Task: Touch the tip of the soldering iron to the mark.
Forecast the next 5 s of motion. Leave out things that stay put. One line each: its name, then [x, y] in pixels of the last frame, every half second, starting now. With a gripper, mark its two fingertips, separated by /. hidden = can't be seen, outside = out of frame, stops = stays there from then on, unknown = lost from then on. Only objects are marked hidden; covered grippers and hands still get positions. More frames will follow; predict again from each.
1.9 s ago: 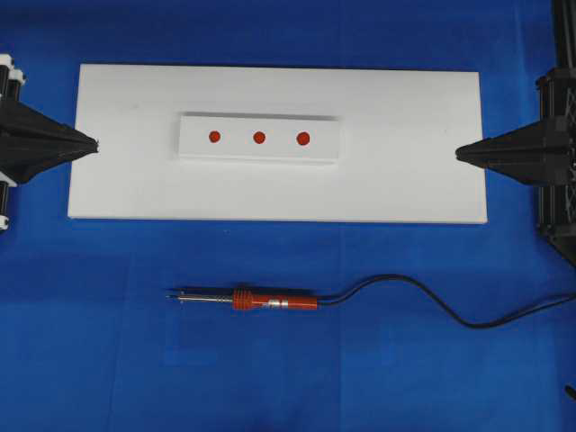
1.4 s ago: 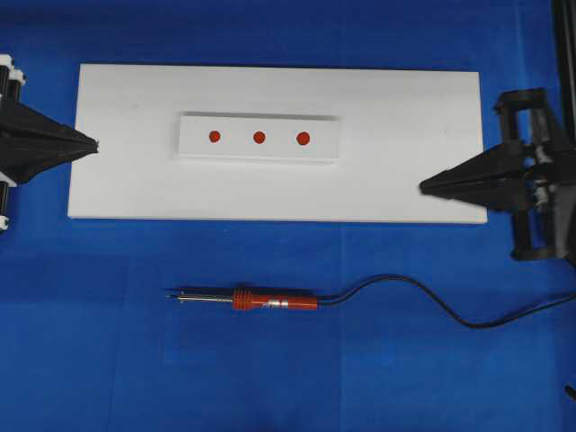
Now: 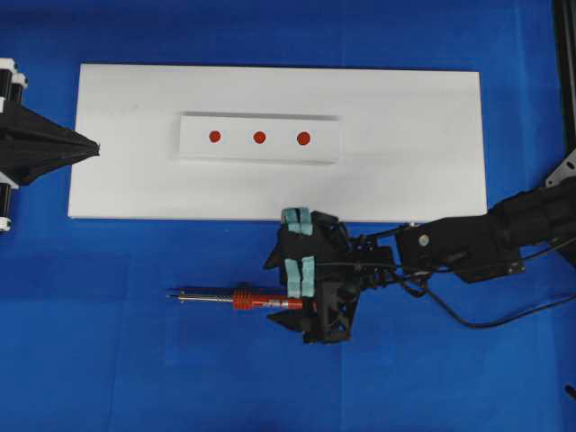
red-handled soldering iron: [243, 300] [243, 300] [242, 297] [247, 293] [259, 281] [265, 270] [263, 216] [275, 142] [283, 104] [307, 107] [322, 114]
robot's right gripper: [271, 322]/[273, 268] [263, 329]/[266, 280] [259, 308]/[260, 301] [263, 308]/[263, 300] [284, 289]/[284, 280] [293, 274]/[293, 265] [290, 235]/[290, 226] [299, 144]/[300, 136] [307, 109]/[308, 100] [322, 112]/[324, 104] [358, 125]/[360, 117]

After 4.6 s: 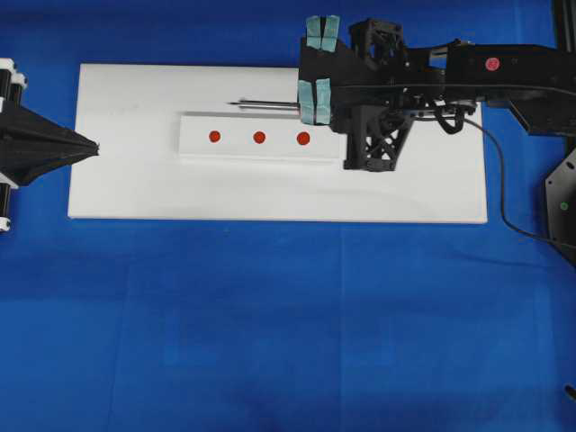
red-handled soldering iron: [312, 108] [324, 115] [333, 121] [330, 122] [319, 127] [288, 137] [288, 137] [288, 137] [288, 137] [288, 137] [289, 132]
robot's right gripper: [334, 115]/[335, 107] [357, 126]/[359, 118] [353, 126]/[354, 118] [352, 126]/[353, 118] [342, 131]/[343, 123] [306, 139]/[307, 132] stops

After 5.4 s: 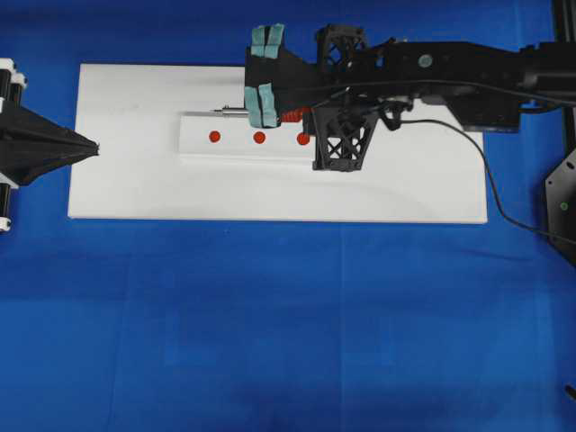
red-handled soldering iron: [292, 113] [314, 115] [337, 116] [350, 117] [347, 120] [339, 131] [333, 139] [333, 139] [333, 139] [333, 135] [338, 119]
robot's right gripper: [315, 119]/[316, 111] [318, 116]/[319, 108] [351, 122]/[353, 114] [367, 123]/[368, 114] [366, 122]/[368, 114] [355, 136]/[356, 128] [350, 143]/[351, 135] [350, 142]/[351, 135] [351, 143]/[352, 135] [353, 143]/[354, 136] [355, 121]/[357, 113]

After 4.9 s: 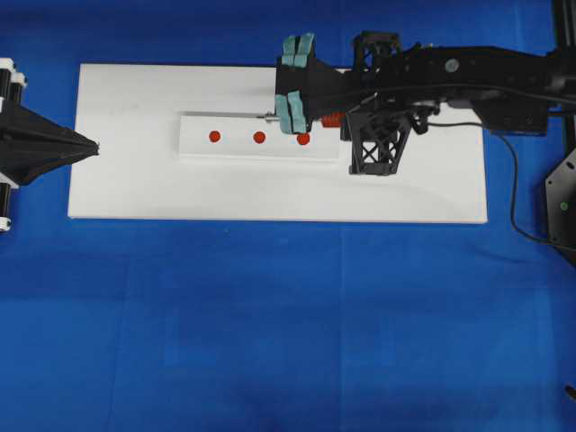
red-handled soldering iron: [334, 119] [358, 120] [382, 120] [392, 121] [391, 121] [384, 130] [378, 138] [378, 138] [379, 135] [380, 126] [381, 117]
robot's right gripper: [354, 125]/[355, 117] [356, 117]/[358, 109] [397, 125]/[399, 117] [413, 126]/[415, 118] [413, 126]/[414, 118] [400, 142]/[401, 134] [396, 142]/[397, 135] [395, 144]/[396, 136] [394, 144]/[395, 137] [394, 144]/[395, 137] [404, 118]/[405, 110]

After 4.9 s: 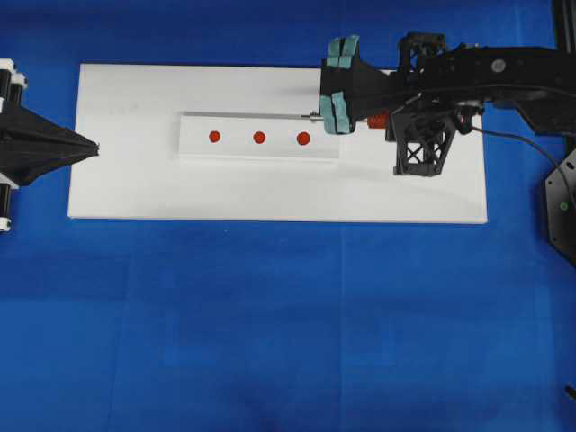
red-handled soldering iron: [381, 120] [383, 106] [384, 148] [385, 206] [385, 264] [345, 264] [271, 266] [234, 268] [238, 276] [239, 284] [241, 292]
robot's right gripper: [400, 125]/[402, 117] [406, 108]/[408, 100] [401, 130]/[403, 122] [398, 219]/[400, 210] [406, 271]/[408, 262] [380, 266]/[382, 257] [293, 270]/[295, 262] [250, 273]/[252, 264] [252, 279]/[254, 271] [256, 300]/[257, 292] [258, 309]/[258, 302]

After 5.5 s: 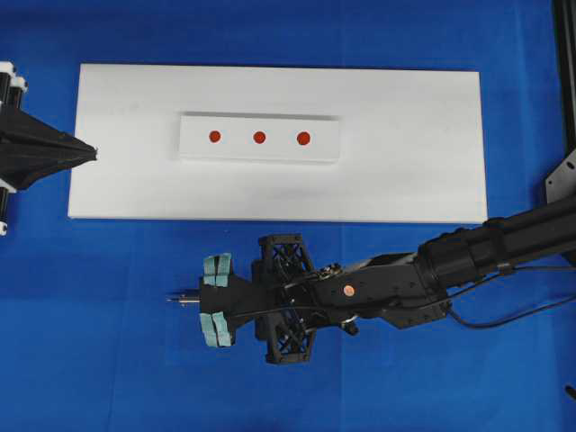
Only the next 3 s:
robot's right gripper: [256, 314]/[258, 291] [255, 329]/[259, 273] [270, 313]/[278, 250] [270, 275]/[281, 212] [265, 173]/[282, 115] [326, 164]/[343, 101] [457, 156]/[470, 93]

